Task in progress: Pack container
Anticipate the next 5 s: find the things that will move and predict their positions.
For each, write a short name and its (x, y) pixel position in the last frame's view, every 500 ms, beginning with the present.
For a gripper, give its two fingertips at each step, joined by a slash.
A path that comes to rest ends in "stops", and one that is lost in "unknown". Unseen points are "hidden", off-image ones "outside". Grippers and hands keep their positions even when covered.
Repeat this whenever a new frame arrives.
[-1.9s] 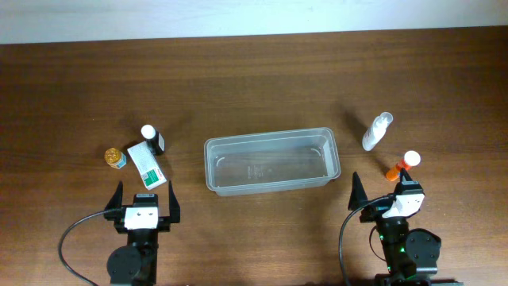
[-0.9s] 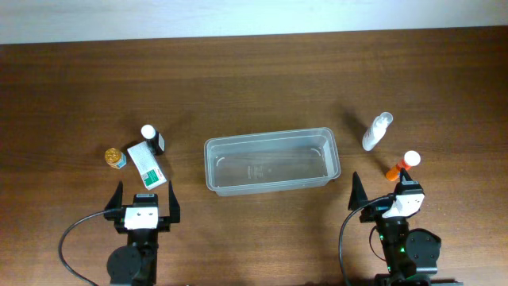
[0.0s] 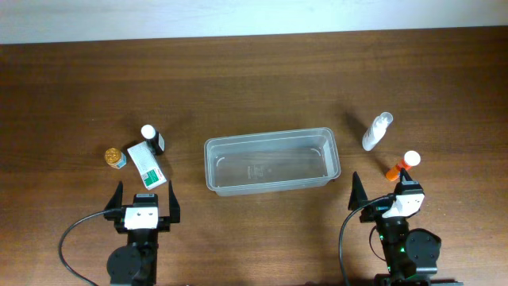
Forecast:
white spray bottle: (377, 131) (377, 131) (377, 131) (377, 131) (377, 131) (377, 131) (377, 131) (377, 131) (377, 131) (377, 134) (362, 136)
robot's left gripper: (123, 183)/(168, 182) (123, 183)/(168, 182) (123, 183)/(168, 182) (120, 180)/(166, 178) (118, 167)/(164, 164) (150, 146)/(190, 146) (155, 150)/(193, 150) stops
robot's right gripper: (356, 174)/(396, 171) (356, 174)/(396, 171) (356, 174)/(396, 171) (357, 173)/(395, 172) (377, 146)/(421, 151) (366, 103)/(408, 108) (366, 121)/(395, 125) (371, 121)/(390, 124) (371, 121)/(385, 124) (375, 123)/(381, 124) (372, 133)/(379, 133)

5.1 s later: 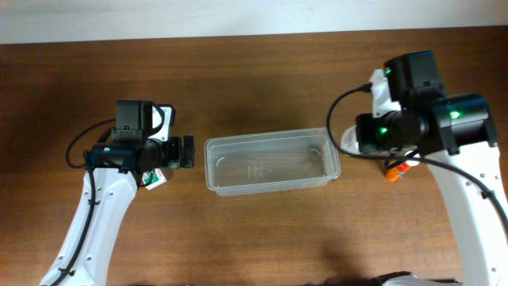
white spray bottle: (359, 136) (329, 147) (321, 151) stops
orange tube with white cap: (403, 166) (403, 166) (403, 166) (403, 166) (403, 166) (401, 168) (399, 170) (383, 169) (357, 166) (332, 163) (326, 164)
robot's right gripper: (361, 137)/(367, 137) (327, 142)/(333, 141) (316, 146)/(336, 142) (392, 126)/(436, 137) (389, 148)/(426, 162) (392, 157)/(408, 163) (396, 164)/(402, 166) (374, 161)/(381, 161) (339, 159)/(345, 158) (326, 161)/(332, 160) (321, 164)/(339, 161)

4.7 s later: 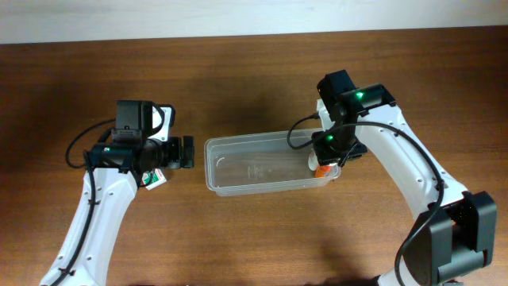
dark bottle with white cap: hidden hidden (153, 139) (153, 139) (153, 139) (153, 139) (158, 140) (213, 149) (268, 158) (287, 160) (293, 161)
robot's left gripper: (154, 150)/(193, 150) (154, 157)/(192, 157) (116, 137)/(155, 129) (130, 135)/(154, 130) (147, 139)/(167, 136) (146, 136)/(162, 134) (148, 134)/(158, 133) (183, 128)/(194, 130) (276, 145)/(285, 151) (291, 143)/(299, 148) (293, 146)/(307, 156)
robot's right gripper: (320, 162)/(337, 159) (330, 144)/(370, 139) (384, 142)/(428, 152) stops

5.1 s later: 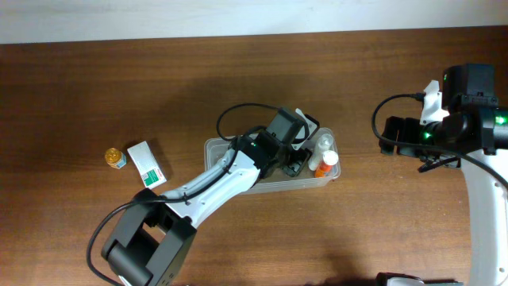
white and green box: (147, 165) (147, 165) (147, 165) (147, 165) (148, 164) (148, 163) (199, 162) (261, 160) (258, 166) stops
robot's left gripper: (292, 145)/(308, 157) (274, 121)/(307, 144) (124, 147)/(167, 138) (127, 174)/(162, 158) (140, 178)/(162, 167) (145, 176)/(157, 171) (192, 125)/(204, 129) (250, 154)/(257, 166) (233, 131)/(254, 158) (79, 133)/(123, 119) (96, 167)/(132, 152)

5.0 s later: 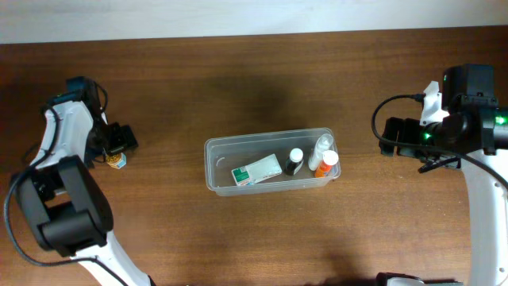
small jar with gold lid: (115, 158) (117, 158) hidden hidden hidden hidden (228, 158) stops
robot's left gripper: (96, 167)/(132, 152) (113, 164)/(126, 159) (120, 170)/(134, 165) (207, 131)/(221, 139) (235, 153)/(246, 162) (224, 137)/(243, 149) (124, 101)/(169, 95) (106, 123)/(151, 114) (106, 201)/(153, 191) (108, 217)/(154, 207) (109, 218)/(155, 208)
robot's right gripper: (381, 144)/(424, 153) (381, 144)/(424, 153) (381, 144)/(424, 153) (381, 143)/(424, 153) (381, 143)/(424, 153) (381, 143)/(424, 153) (361, 125)/(404, 126) (360, 132)/(403, 133) (378, 183)/(425, 183) (374, 193)/(420, 193) (368, 190)/(411, 189)

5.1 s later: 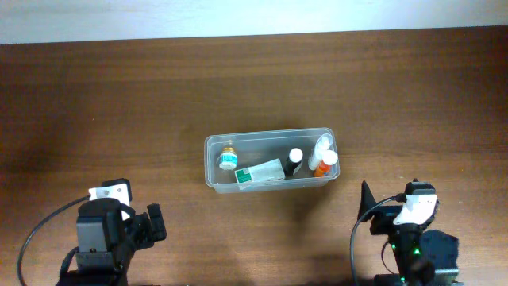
robot's left gripper: (109, 218)/(155, 207) (109, 218)/(155, 207) (109, 218)/(155, 207) (107, 218)/(153, 207) (114, 187)/(157, 179) (122, 186)/(164, 180) stops
robot's right gripper: (365, 183)/(407, 182) (358, 174)/(399, 171) stops

